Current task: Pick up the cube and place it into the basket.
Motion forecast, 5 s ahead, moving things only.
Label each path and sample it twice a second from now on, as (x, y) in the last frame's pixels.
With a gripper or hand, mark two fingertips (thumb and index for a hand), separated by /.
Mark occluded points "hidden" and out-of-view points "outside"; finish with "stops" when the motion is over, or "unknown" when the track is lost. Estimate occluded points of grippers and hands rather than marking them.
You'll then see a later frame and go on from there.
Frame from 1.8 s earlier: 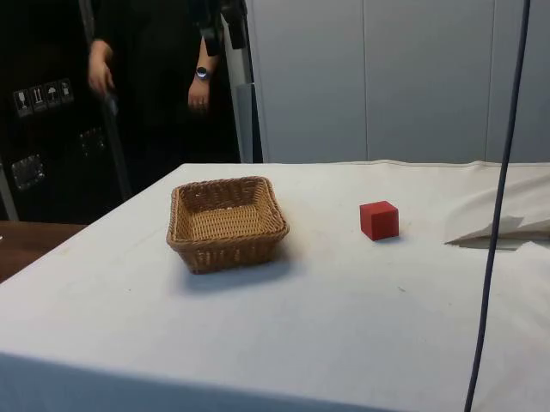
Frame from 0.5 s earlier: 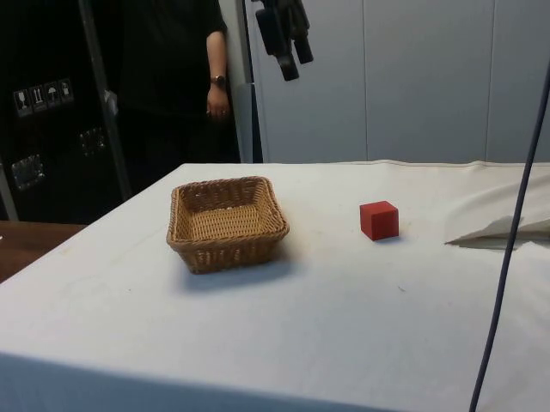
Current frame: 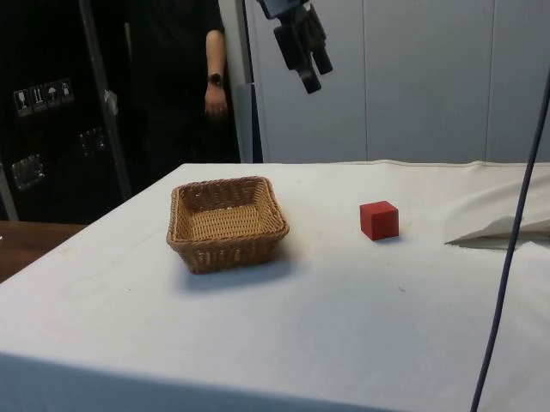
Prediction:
red cube: (379, 221) (379, 221) (379, 221) (379, 221) (379, 221) (379, 221) (379, 221) (379, 221) (376, 220) (373, 213) (364, 186)
black robot gripper: (314, 89)/(326, 70) (339, 112)/(348, 91) (353, 133)/(362, 111) (364, 157)/(371, 132) (371, 182)/(377, 155) (375, 208)/(380, 179) (379, 225)/(384, 196) (382, 230)/(388, 204) (383, 228)/(389, 205) (383, 220)/(388, 200) (376, 192)/(381, 174)

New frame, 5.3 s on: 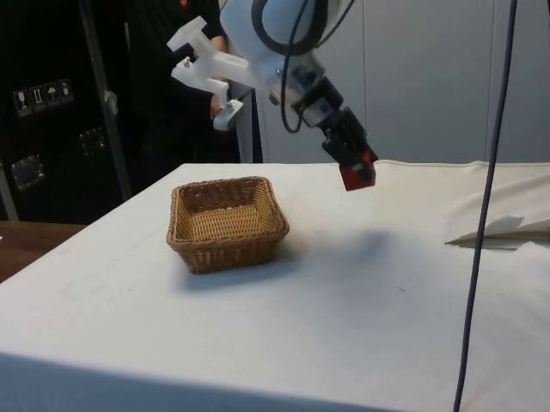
red cube: (357, 171) (342, 156) (321, 161) (306, 162) (293, 155) (272, 148) (247, 148) (232, 158) (224, 175) (218, 186) (212, 201)
black robot gripper: (368, 177)/(374, 159) (353, 161)/(360, 144) (330, 166)/(339, 151) (313, 168)/(325, 154) (300, 163)/(312, 149) (277, 157)/(291, 143) (251, 158)/(265, 144) (236, 169)/(250, 155) (227, 184)/(243, 170) (219, 197)/(236, 182) (217, 209)/(235, 195)
human hand on the left: outside outside outside outside outside outside outside (114, 86)/(107, 92) (135, 108)/(134, 116) (131, 93)/(127, 102) outside
human hand on the right: (211, 117)/(217, 125) (212, 119)/(217, 127) (212, 119)/(217, 128) (211, 119)/(217, 129) (211, 119)/(216, 128) (211, 119)/(216, 128) outside outside (144, 71)/(140, 79) outside outside

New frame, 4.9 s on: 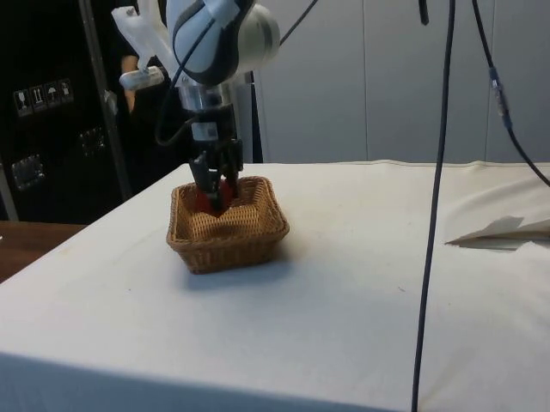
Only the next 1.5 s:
red cube: (213, 197) (206, 215) stops
black robot gripper: (217, 208)/(235, 194) (213, 214)/(235, 198) (211, 213)/(237, 195) (205, 180)/(233, 164)

